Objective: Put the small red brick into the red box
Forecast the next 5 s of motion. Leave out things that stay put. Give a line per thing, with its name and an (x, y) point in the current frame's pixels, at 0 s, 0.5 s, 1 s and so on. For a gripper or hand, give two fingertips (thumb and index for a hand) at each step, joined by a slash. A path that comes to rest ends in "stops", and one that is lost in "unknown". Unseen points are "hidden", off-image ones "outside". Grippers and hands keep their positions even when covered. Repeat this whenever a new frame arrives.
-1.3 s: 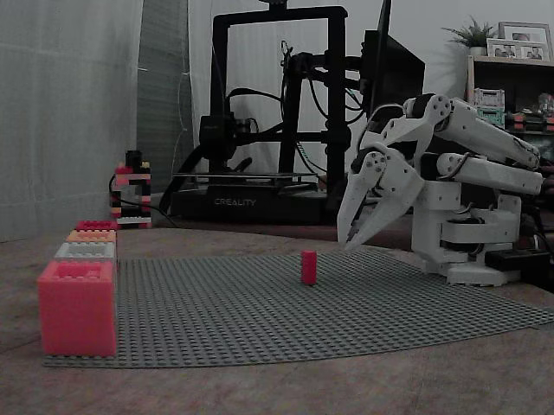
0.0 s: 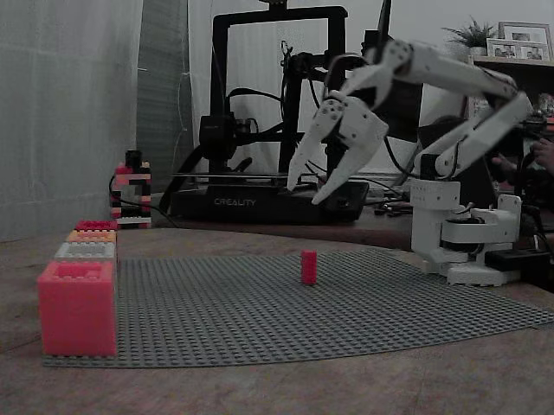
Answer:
small red brick: (309, 268) (309, 268) (309, 268) (309, 268) (309, 268) (309, 268) (312, 268) (270, 253) (197, 229) (125, 205) (106, 203)
hand on the left: (499, 155)/(493, 161) (495, 155)/(491, 164) (494, 159)/(491, 167) (496, 161)/(493, 169) (495, 163)/(493, 171) (495, 165)/(492, 173) (494, 167)/(492, 173) outside outside outside outside
hand on the right: (541, 140)/(532, 148) (529, 132)/(523, 140) (527, 131)/(521, 139) (527, 131)/(521, 139) (527, 131)/(521, 139) (527, 131)/(521, 139) (526, 131)/(520, 139) (522, 130)/(515, 139) (517, 129)/(508, 138) (512, 127)/(501, 138) (506, 129)/(496, 139)
gripper: (310, 203)/(294, 194) (327, 227)/(302, 227) (323, 241)/(300, 243) (328, 246)/(306, 249) (326, 251)/(304, 255) (318, 256)/(295, 259) (321, 262)/(302, 265) (301, 255)/(295, 255) (148, 194)/(144, 190) (114, 191)/(112, 186) (111, 205)/(108, 201)

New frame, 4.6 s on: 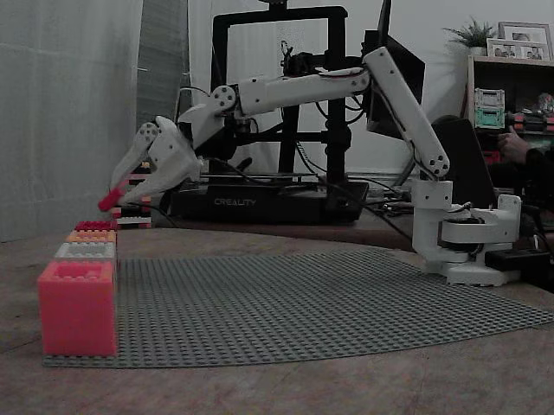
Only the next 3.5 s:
small red brick: (110, 200) (105, 205) (100, 213) hidden hidden hidden hidden hidden
hand on the right: (511, 127)/(499, 137) (506, 129)/(495, 140) (504, 130)/(494, 142) (509, 130)/(499, 141) (532, 133)/(523, 144) outside outside outside
gripper: (115, 200)/(112, 196) (111, 208)/(108, 204) (106, 217)/(102, 212) (106, 220)/(102, 213) (155, 170)/(155, 170) (298, 229)/(298, 229) (337, 241)/(337, 241) (344, 247)/(344, 247)

